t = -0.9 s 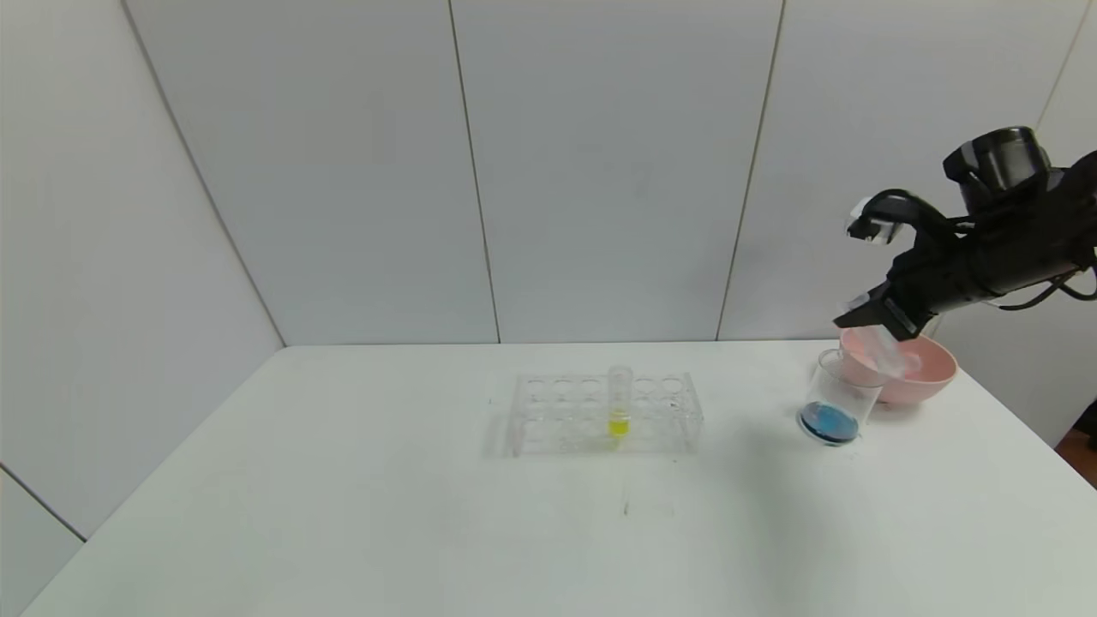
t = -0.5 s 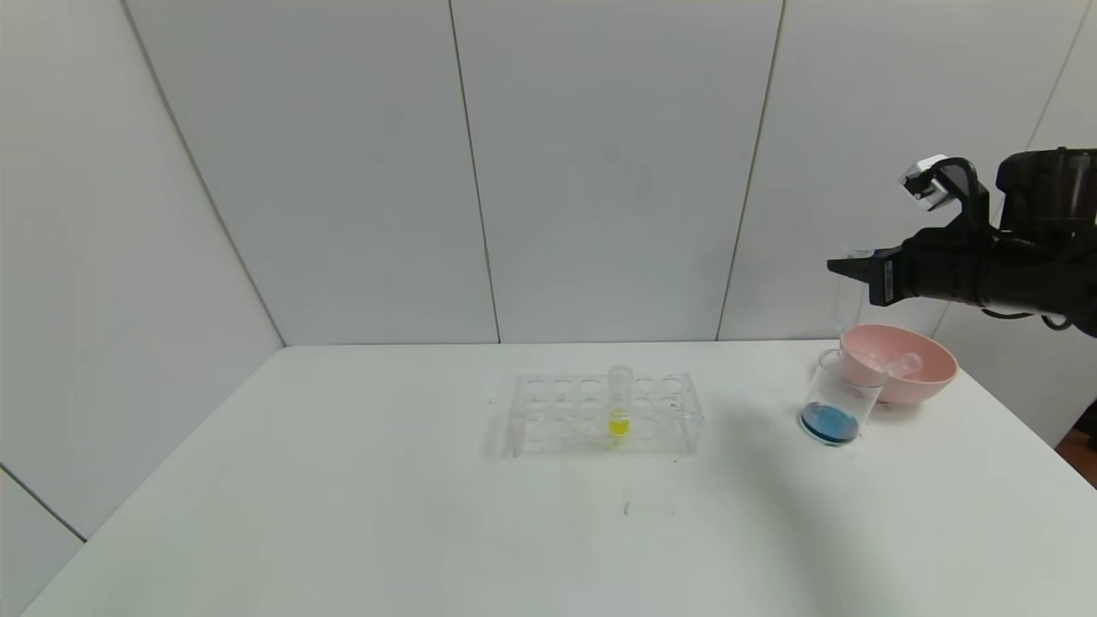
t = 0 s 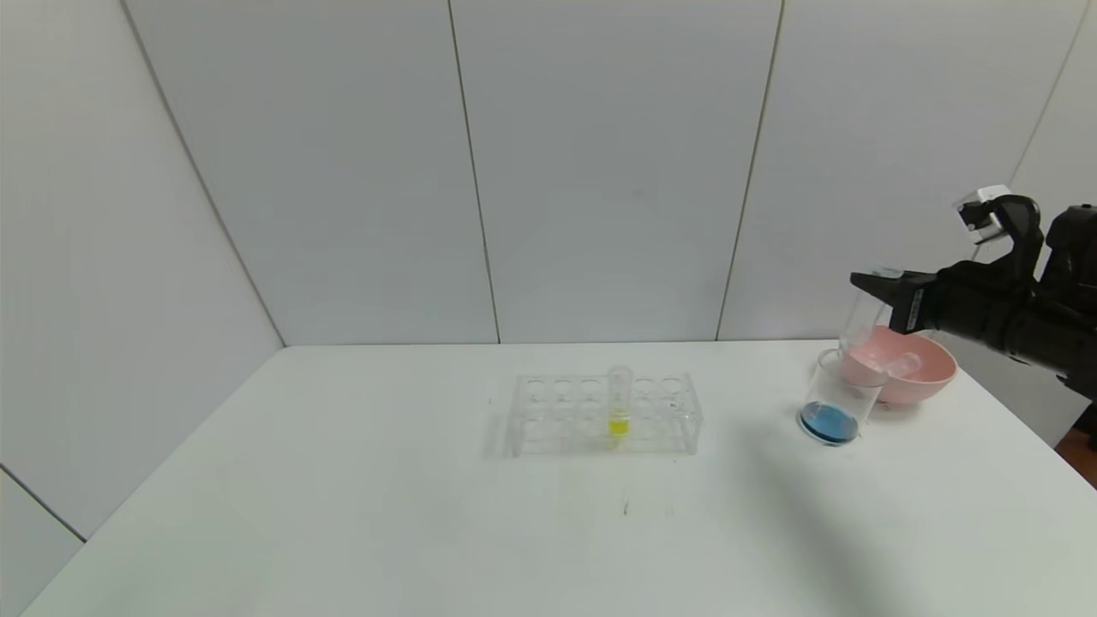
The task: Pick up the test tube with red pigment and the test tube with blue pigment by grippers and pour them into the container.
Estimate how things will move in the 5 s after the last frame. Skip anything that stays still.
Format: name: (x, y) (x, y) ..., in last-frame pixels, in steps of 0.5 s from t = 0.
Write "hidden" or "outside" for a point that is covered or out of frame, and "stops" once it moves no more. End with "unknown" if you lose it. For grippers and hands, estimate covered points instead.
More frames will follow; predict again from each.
clear test tube: (867, 310) (896, 312) (909, 321) (918, 331) (879, 353) (879, 359) stops
robot's right gripper: (879, 279) (911, 284) (942, 283) (939, 297) (922, 300) (837, 284) (806, 269) (913, 228) outside outside outside

